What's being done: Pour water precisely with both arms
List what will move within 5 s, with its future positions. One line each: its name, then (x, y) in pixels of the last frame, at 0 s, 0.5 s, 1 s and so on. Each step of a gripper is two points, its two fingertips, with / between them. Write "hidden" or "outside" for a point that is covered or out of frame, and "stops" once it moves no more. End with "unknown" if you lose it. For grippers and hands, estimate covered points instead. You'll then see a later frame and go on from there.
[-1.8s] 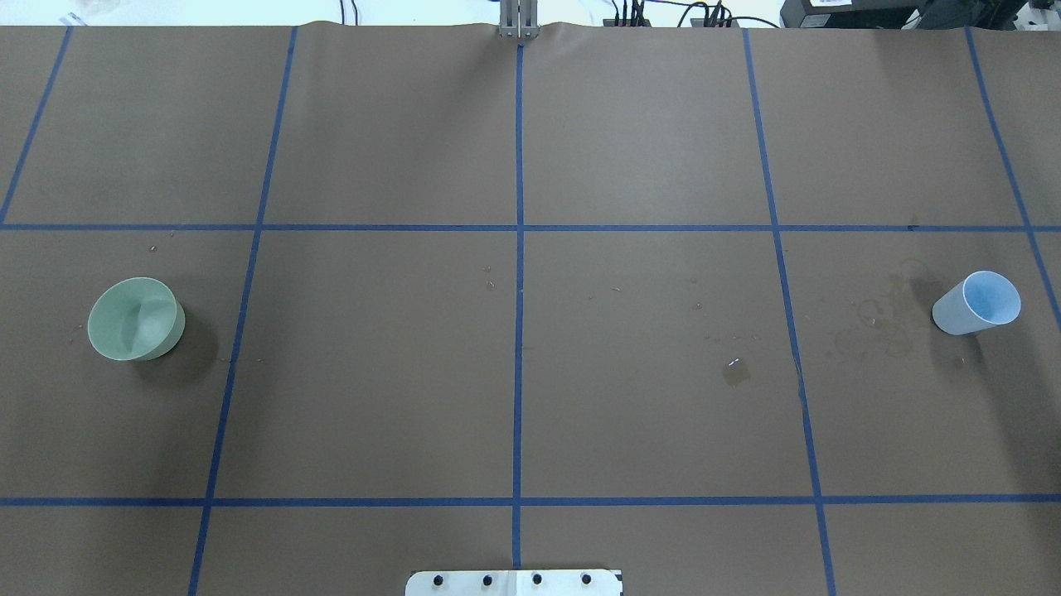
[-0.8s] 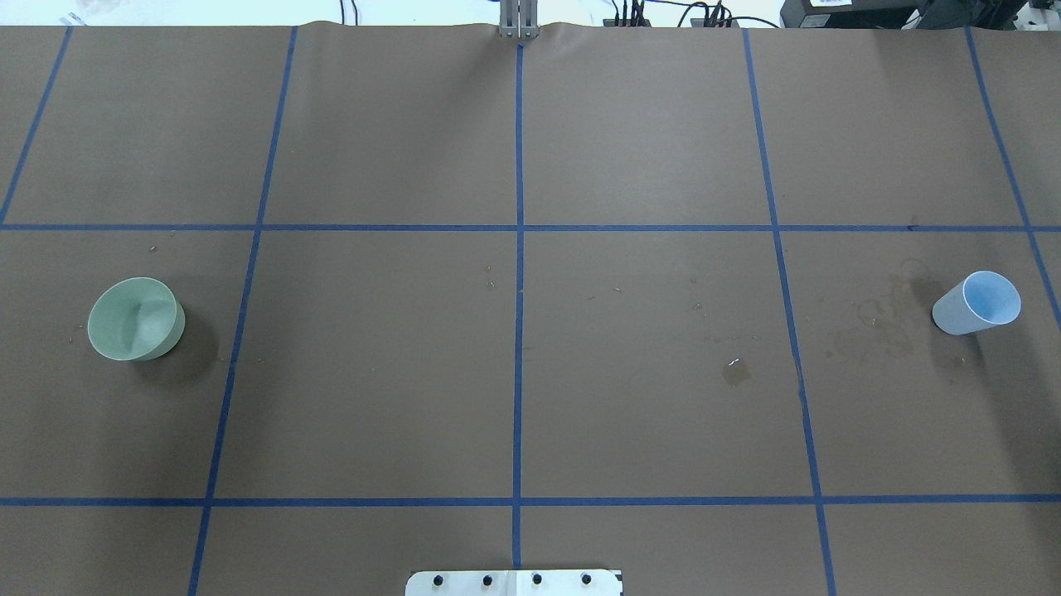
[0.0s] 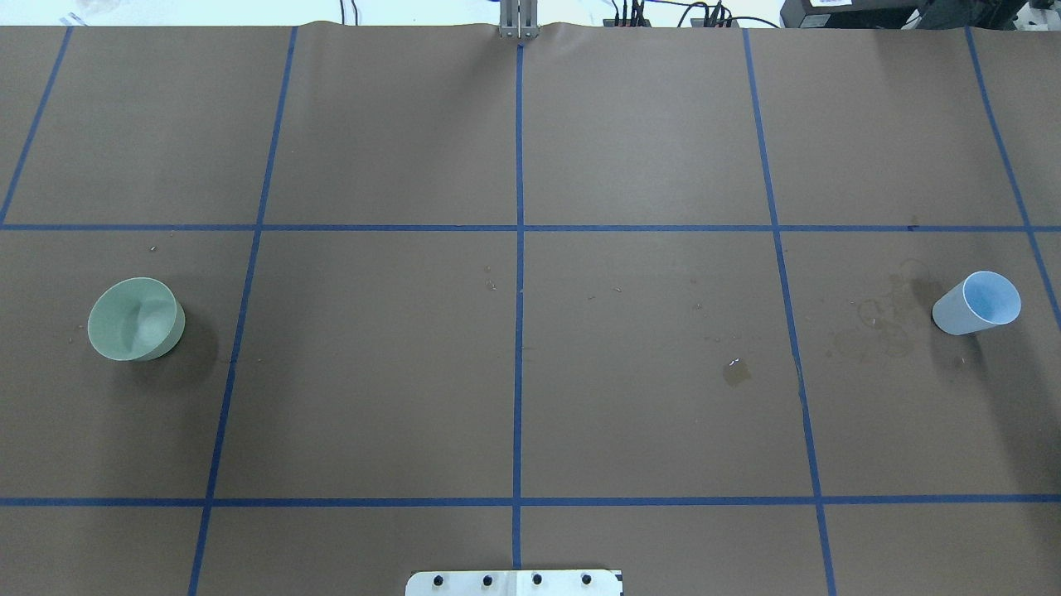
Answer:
pale green bowl: (136, 320) (136, 320) (136, 320) (136, 320) (136, 320) (140, 314) (190, 262) (313, 177) (455, 210) (513, 263) (521, 283)
robot's left gripper: outside outside/(52, 236) (49, 291)/(107, 282) (72, 318)/(127, 313) (83, 326)/(120, 321) (108, 325)/(110, 325) (135, 278)/(136, 277) (272, 195)/(274, 195) (443, 245)/(444, 245) (485, 288)/(487, 287) (483, 298)/(485, 297)

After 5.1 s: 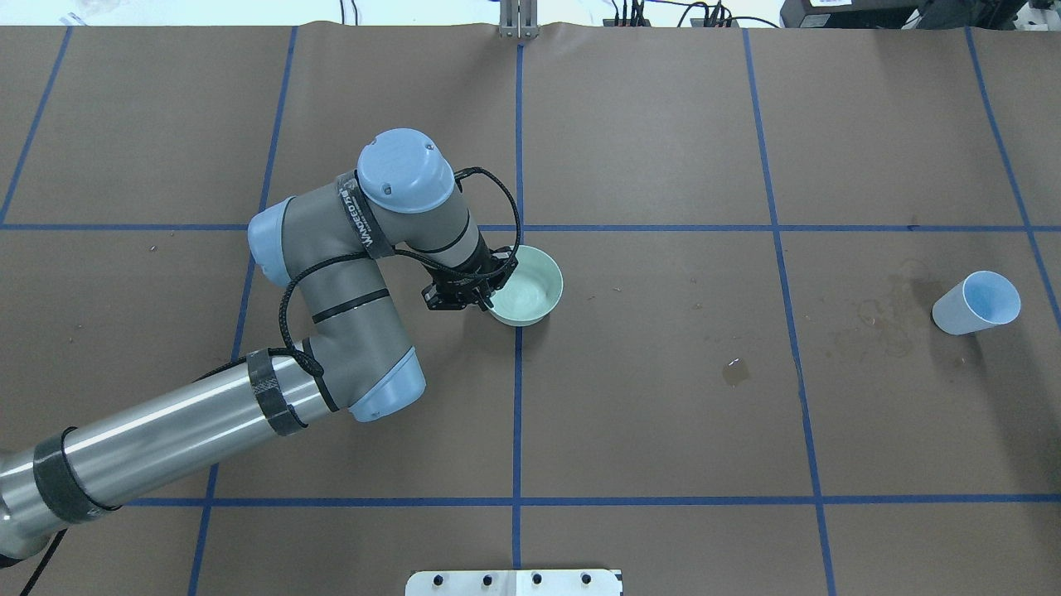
robot's left gripper: (483, 303)/(485, 302) (468, 311)/(510, 290) (439, 238)/(498, 202) (402, 202)/(463, 160) (351, 195)/(410, 150) (330, 199)/(389, 156) (332, 201)/(390, 158) (338, 211)/(396, 168) stops
robot's right gripper: outside outside outside outside outside outside outside (998, 313)/outside (985, 325)/(1058, 343) (972, 333)/(1043, 351) (941, 335)/(1010, 350)

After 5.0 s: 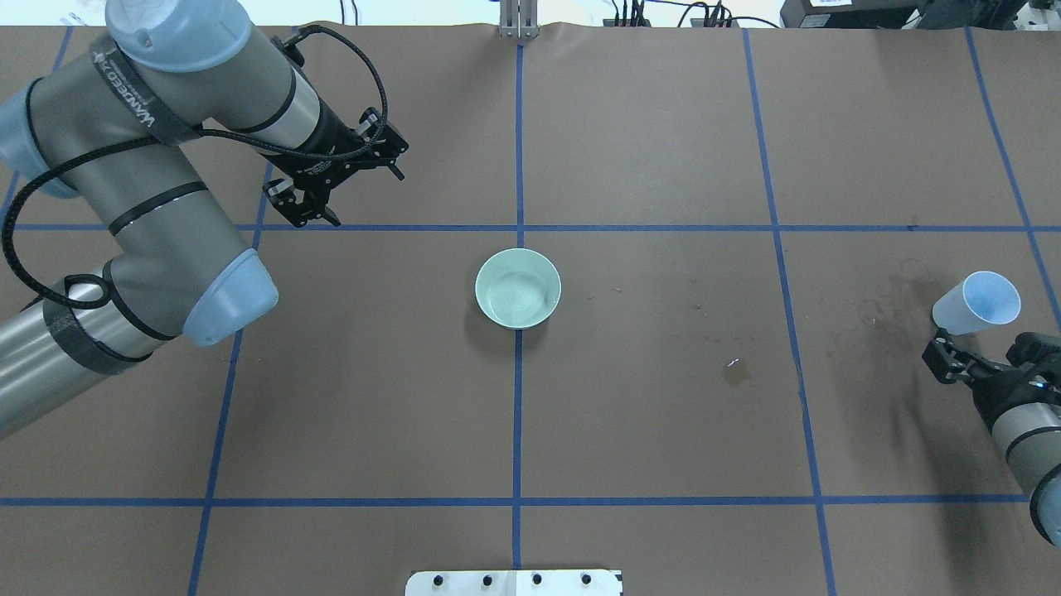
light blue cup: (976, 303) (976, 303) (976, 303) (976, 303) (976, 303) (976, 303) (976, 303) (976, 303) (979, 297) (984, 282) (990, 268)
robot's right gripper: (941, 335)/(1010, 350) (935, 331)/(1003, 345) (936, 330)/(1004, 343) (941, 323)/(1009, 336) (938, 311)/(1006, 324) (941, 308)/(1009, 321) (938, 304)/(1007, 317) (934, 300)/(1002, 313) (938, 297)/(1006, 310) (939, 293)/(1000, 305) (952, 277)/(1004, 287)

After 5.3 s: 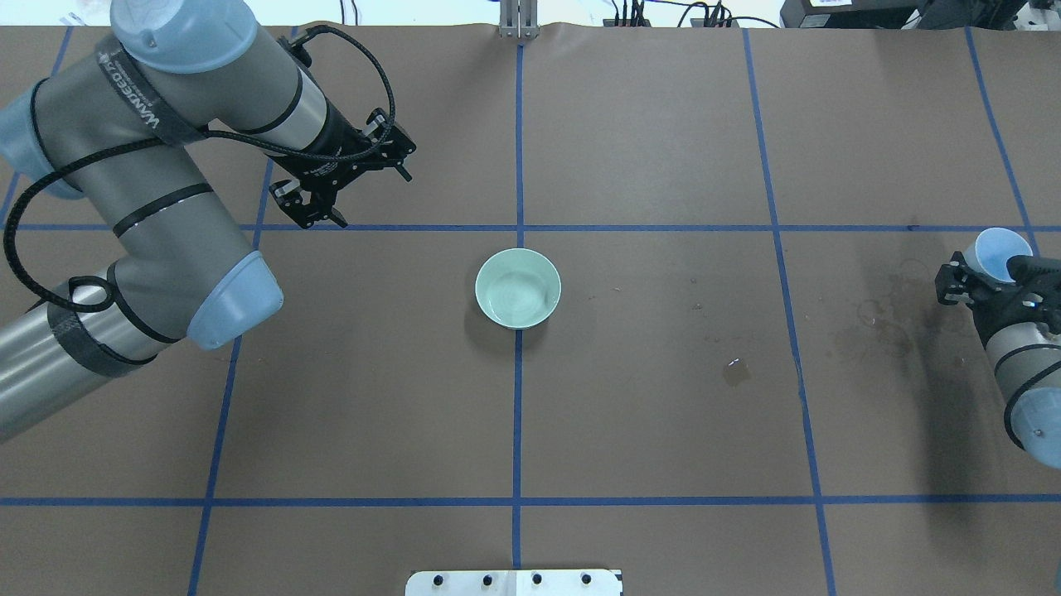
light blue cup: (993, 260) (973, 208) (881, 165) (789, 171) (709, 202) (630, 233) (580, 261) (566, 281) (560, 296) (555, 310) (550, 310)
robot's left gripper: (345, 218)/(403, 176) (342, 214)/(402, 175) (339, 209)/(399, 171) (327, 195)/(390, 160) (274, 180)/(341, 156) (183, 210)/(252, 205) (171, 218)/(240, 214) stops
robot's right gripper: (958, 258)/(1011, 265) (940, 219)/(995, 211) (831, 161)/(880, 146) (723, 197)/(760, 177) (634, 219)/(667, 194) (587, 252)/(620, 224) (560, 285)/(591, 252) (547, 305)/(577, 271) (546, 325)/(577, 289) (542, 337)/(571, 299) (545, 340)/(572, 300)

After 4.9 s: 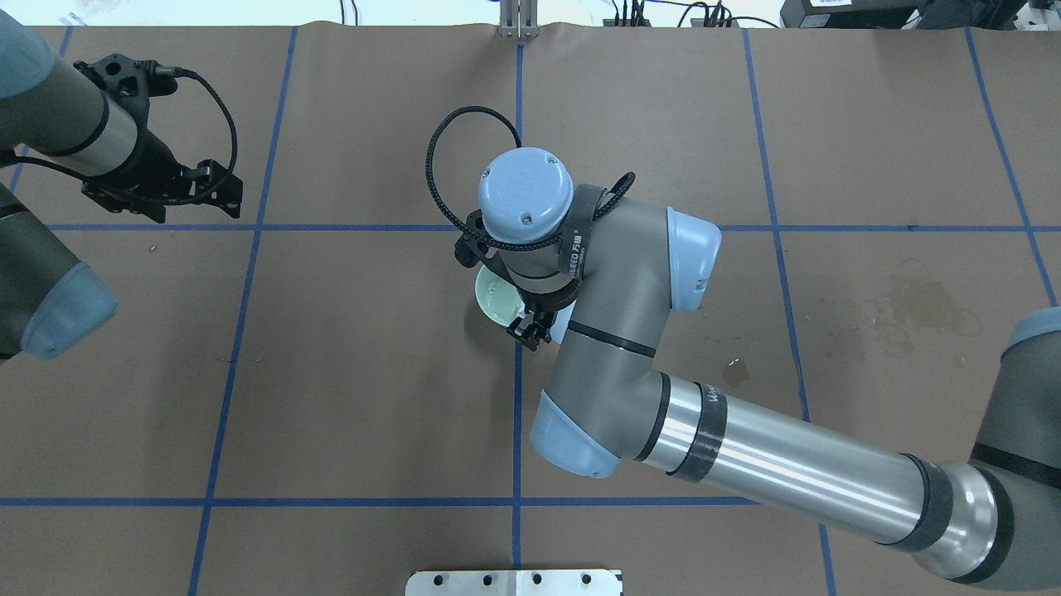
light blue cup: (550, 310) hidden (552, 300) hidden (574, 267) (647, 212) (755, 131) (905, 141) (985, 201) (971, 263) (949, 299)
robot's right gripper: (545, 340)/(572, 301) (548, 341)/(574, 300) (544, 338)/(568, 297) (544, 334)/(569, 293) (547, 305)/(579, 266) (612, 191)/(664, 168) (715, 125)/(771, 128) (871, 123)/(923, 144) (985, 189)/(1031, 212) (933, 253)/(977, 271) (917, 300)/(962, 312)

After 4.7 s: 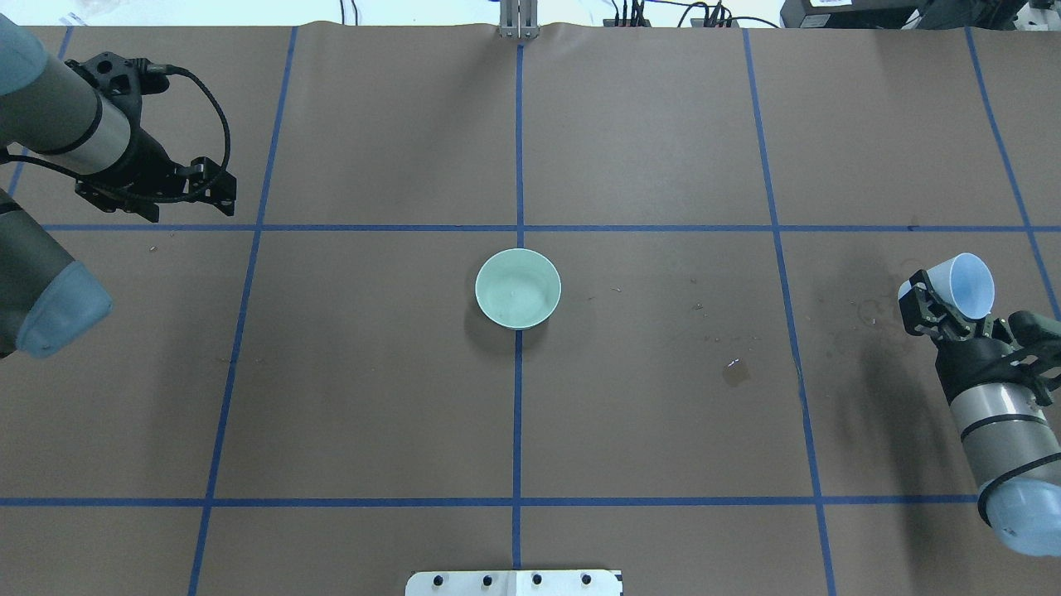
light blue cup: (948, 290) (949, 308) (949, 325) (947, 338) (937, 339) stops
robot's left gripper: (159, 213)/(228, 209) (159, 214)/(228, 209) (158, 214)/(227, 209) (158, 214)/(227, 210) (158, 215)/(227, 210) (158, 214)/(227, 209) (158, 213)/(227, 209) (158, 212)/(227, 208) (158, 212)/(227, 207) (167, 211)/(235, 206) (259, 227)/(320, 210)
robot's right gripper: (919, 277)/(963, 293) (918, 314)/(965, 324) (918, 327)/(969, 332) (913, 332)/(964, 336) (904, 329)/(957, 334) (894, 330)/(960, 336) (901, 331)/(969, 337) (907, 339)/(975, 344) (906, 345)/(975, 350) (913, 342)/(986, 344) (944, 323)/(1024, 321)

